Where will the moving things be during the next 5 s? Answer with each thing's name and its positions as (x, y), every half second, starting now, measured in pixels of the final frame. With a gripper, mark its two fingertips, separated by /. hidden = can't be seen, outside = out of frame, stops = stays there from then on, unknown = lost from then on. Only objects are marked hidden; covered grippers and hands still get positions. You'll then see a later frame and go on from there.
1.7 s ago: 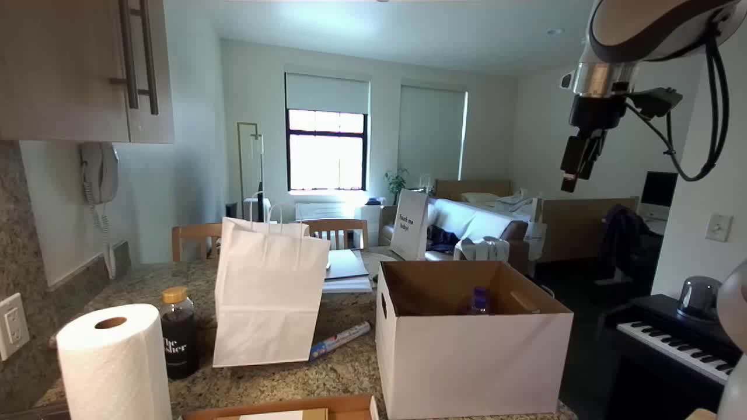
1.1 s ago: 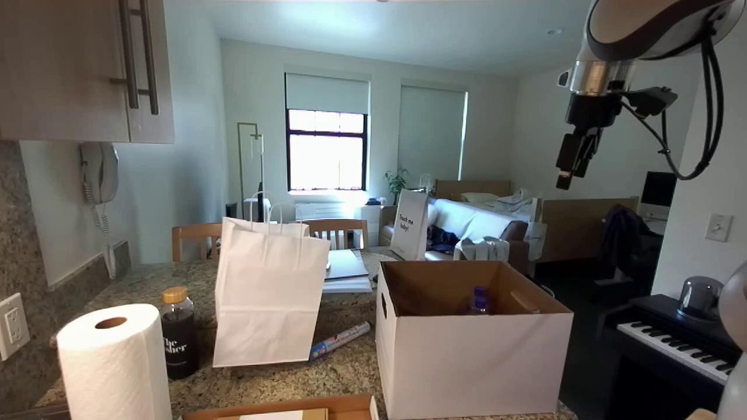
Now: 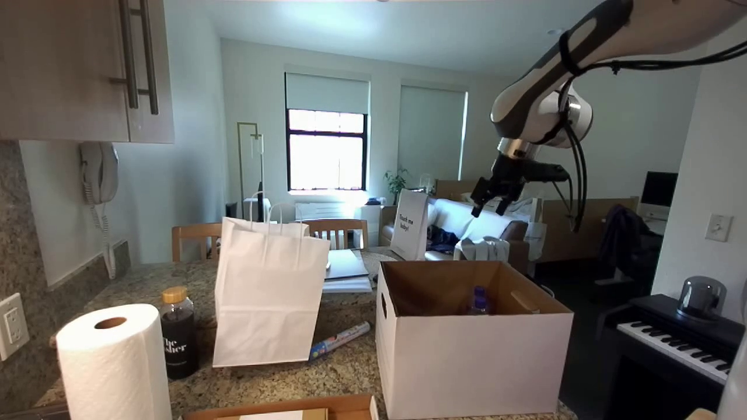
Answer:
water bottle with blue cap: (476, 323) (476, 323) (476, 323) (476, 323) (476, 323) (476, 323) (476, 323) (478, 322) (490, 295) (472, 251) (435, 238)
gripper: (498, 215)/(476, 216) (493, 232)/(469, 235) (496, 283)/(473, 289) (489, 292)/(467, 298) (496, 297)/(474, 303) (487, 301)/(466, 307) (482, 307)/(471, 310) (485, 307)/(476, 309) (497, 270)/(489, 273) (499, 214)/(492, 218) (445, 189)/(440, 194)

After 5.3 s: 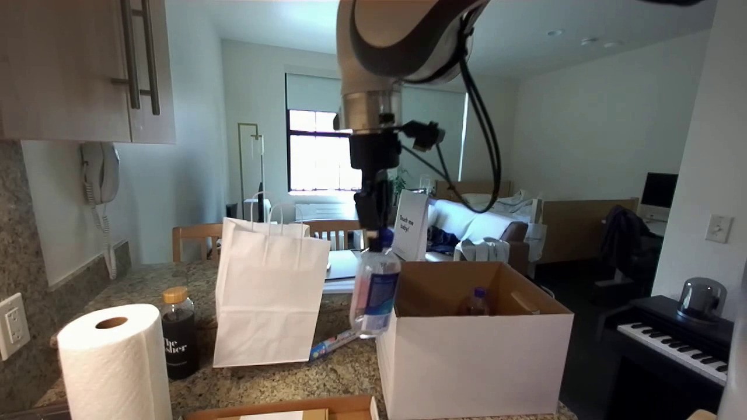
water bottle with blue cap: (375, 289) (303, 367) (294, 393) (292, 395) (296, 391) stops
gripper: (384, 241)/(378, 248) (306, 325)/(296, 338) (290, 358)/(279, 371) (289, 351)/(265, 374) (301, 330)/(267, 359) (323, 276)/(289, 298) (378, 226)/(344, 233) (452, 233)/(421, 234) (490, 242)/(461, 242) (500, 259)/(473, 269) (499, 262)/(473, 272)

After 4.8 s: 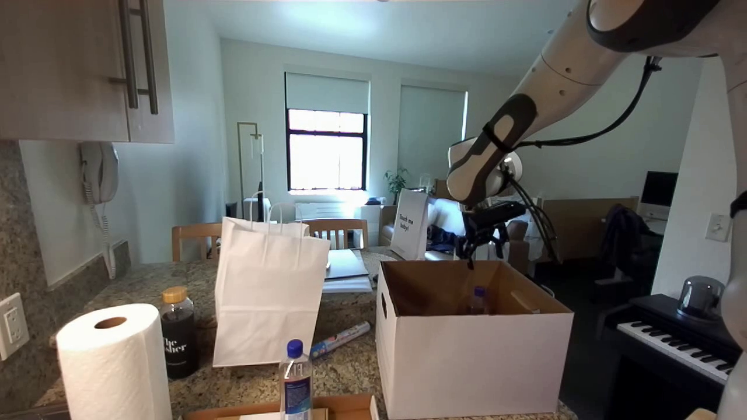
gripper: (500, 258)/(473, 268) (495, 275)/(466, 280) (503, 275)/(474, 278) (499, 284)/(473, 292) (492, 294)/(468, 305) (487, 297)/(473, 303) (483, 300)/(480, 301) (481, 301)/(477, 303) (471, 290)/(452, 292) (473, 279)/(446, 279) (465, 284)/(437, 285)

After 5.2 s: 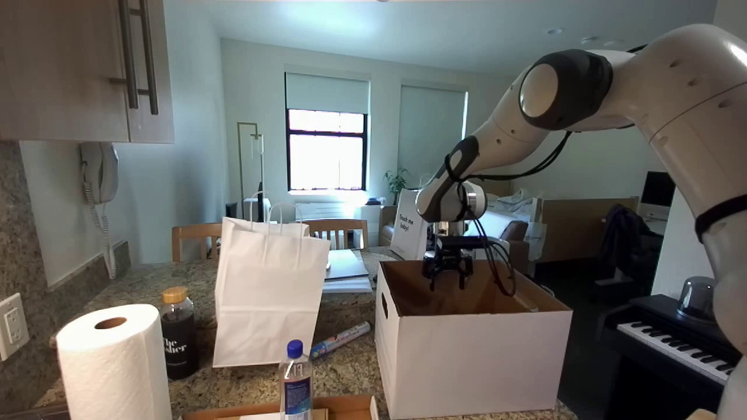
gripper: (461, 289)/(434, 290) (452, 313)/(424, 317) (441, 315)/(414, 319) (436, 305)/(409, 305) (442, 289)/(416, 287) (443, 271)/(417, 267) (448, 260)/(421, 256) (456, 262)/(430, 258) (456, 262)/(430, 258) (449, 257)/(421, 253) (481, 284)/(451, 282)

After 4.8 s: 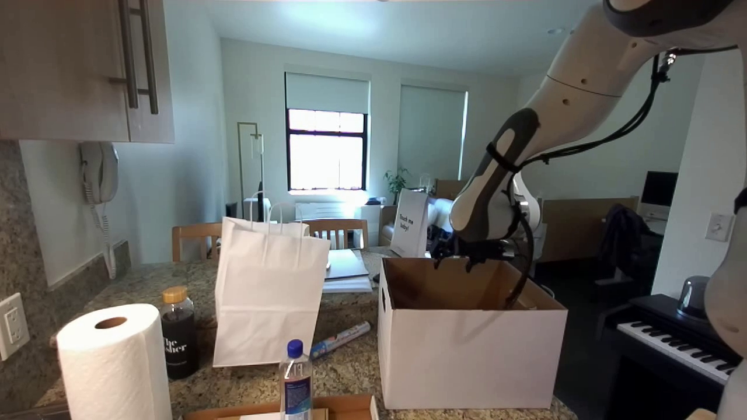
gripper: (464, 269)/(435, 266) (485, 303)/(454, 303) (480, 318)/(450, 321) (482, 328)/(452, 330) (488, 336)/(456, 337) (500, 337)/(466, 334) (506, 340)/(471, 339) (507, 335)/(471, 335) (488, 318)/(457, 315) (479, 310)/(450, 310) (475, 305)/(449, 312)

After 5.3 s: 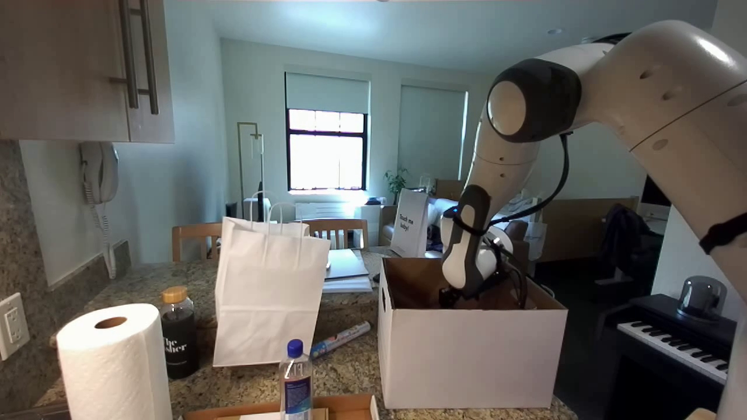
gripper: (475, 300)/(452, 312) (474, 292)/(454, 308) (475, 295)/(457, 313) (477, 311)/(462, 331) (480, 325)/(466, 347) (480, 339)/(467, 361) (475, 334)/(462, 356) (470, 307)/(459, 329) (468, 299)/(456, 320) (453, 306)/(442, 327) (451, 316)/(442, 338)

